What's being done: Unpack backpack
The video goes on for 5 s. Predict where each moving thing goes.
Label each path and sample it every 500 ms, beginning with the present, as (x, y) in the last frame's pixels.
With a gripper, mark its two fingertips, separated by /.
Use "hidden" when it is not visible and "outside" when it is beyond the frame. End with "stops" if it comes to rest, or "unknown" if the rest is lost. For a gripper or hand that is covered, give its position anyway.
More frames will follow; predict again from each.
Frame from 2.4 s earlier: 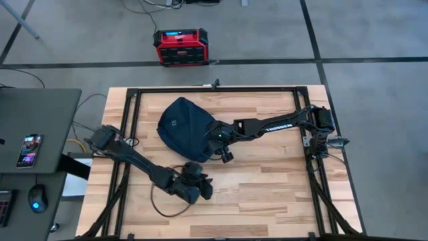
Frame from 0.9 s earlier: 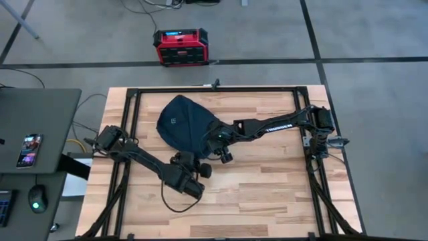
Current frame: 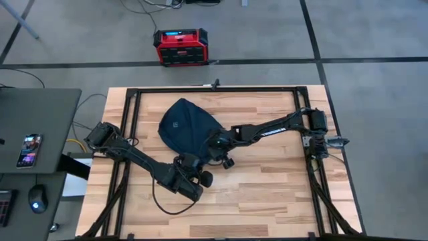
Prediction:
navy blue backpack: (191, 131) (198, 138) (204, 148) (204, 153) (204, 153) (205, 153) (205, 154) (204, 155) stops
left gripper: (191, 155)/(195, 157) (174, 155)/(185, 158) (159, 154)/(172, 158) (157, 153)/(170, 158) (163, 152)/(174, 161) (183, 148)/(187, 162) (196, 145)/(200, 157) (195, 147)/(199, 154) (198, 145)/(201, 152) (205, 153)/(209, 163) (208, 157)/(213, 166)
right gripper: (208, 147)/(209, 151) (218, 152)/(219, 156) (225, 162)/(227, 165) (223, 165)/(226, 171) (220, 160)/(224, 172) (235, 150)/(236, 164) (238, 146)/(240, 157) (236, 155)/(237, 160) (234, 164)/(236, 170) (232, 161)/(234, 167) (231, 159)/(233, 164)

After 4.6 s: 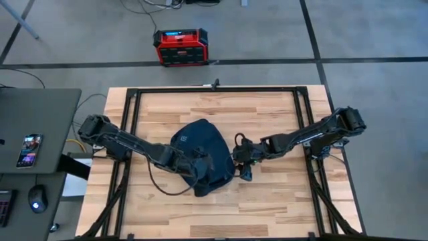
left gripper: (207, 155)/(211, 165) (208, 158)/(214, 167) (208, 159)/(212, 164) (206, 163)/(209, 166) (206, 164)/(209, 167) (194, 163)/(200, 169) (185, 161)/(193, 169) (186, 159)/(193, 166) (195, 155)/(201, 165) (209, 163)/(214, 173) (211, 165)/(216, 172)
right gripper: (231, 160)/(233, 166) (231, 159)/(233, 164) (231, 159)/(233, 163) (233, 145)/(235, 153) (231, 127)/(233, 137) (230, 138)/(233, 148) (227, 152)/(231, 162) (226, 163)/(229, 172) (237, 162)/(239, 173) (239, 159)/(241, 171) (238, 156)/(240, 167)

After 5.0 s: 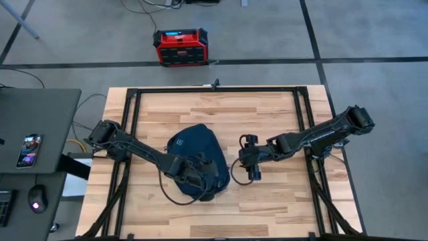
navy blue backpack: (198, 161) (198, 161) (198, 161) (199, 161) (200, 164) (201, 164) (202, 164) (202, 165) (203, 165) (205, 165) (207, 165)
left gripper: (211, 165)/(216, 172) (211, 164)/(215, 169) (211, 164)/(214, 167) (211, 165)/(214, 168) (209, 172)/(212, 175) (208, 174)/(212, 178) (209, 169)/(214, 175) (212, 167)/(216, 172) (213, 168)/(216, 171) (211, 170)/(215, 173) (210, 172)/(213, 175)
right gripper: (238, 156)/(240, 167) (231, 160)/(233, 169) (225, 163)/(227, 169) (223, 162)/(225, 166) (222, 157)/(224, 161) (222, 154)/(223, 157) (222, 155)/(223, 158) (222, 156)/(223, 159) (223, 155)/(224, 158) (224, 152)/(226, 156) (226, 150)/(228, 153)

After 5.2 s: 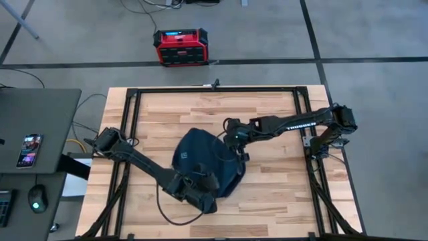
left gripper: (209, 173)/(213, 175) (204, 171)/(208, 173) (200, 168)/(203, 171) stops

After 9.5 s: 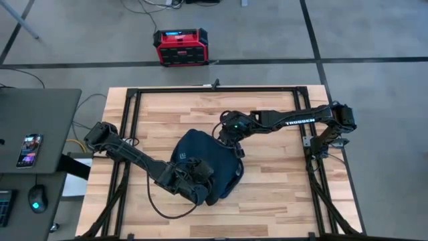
navy blue backpack: (207, 167) (207, 167) (207, 167) (206, 167) (205, 170) (203, 173) stops
left gripper: (203, 164)/(207, 167) (204, 164)/(207, 166) (207, 162)/(210, 166) (215, 160)/(219, 166) (211, 166)/(215, 172) (207, 173)/(211, 177) (208, 175)/(212, 180) (215, 168)/(220, 175) (219, 162)/(223, 169) (218, 161)/(222, 167) (219, 162)/(222, 166)
right gripper: (223, 145)/(225, 148) (223, 144)/(226, 148) (226, 144)/(231, 149) (240, 148)/(246, 156) (235, 155)/(240, 161) (230, 162)/(233, 167) (225, 162)/(228, 166) (225, 160)/(228, 163) (225, 159)/(227, 162) stops

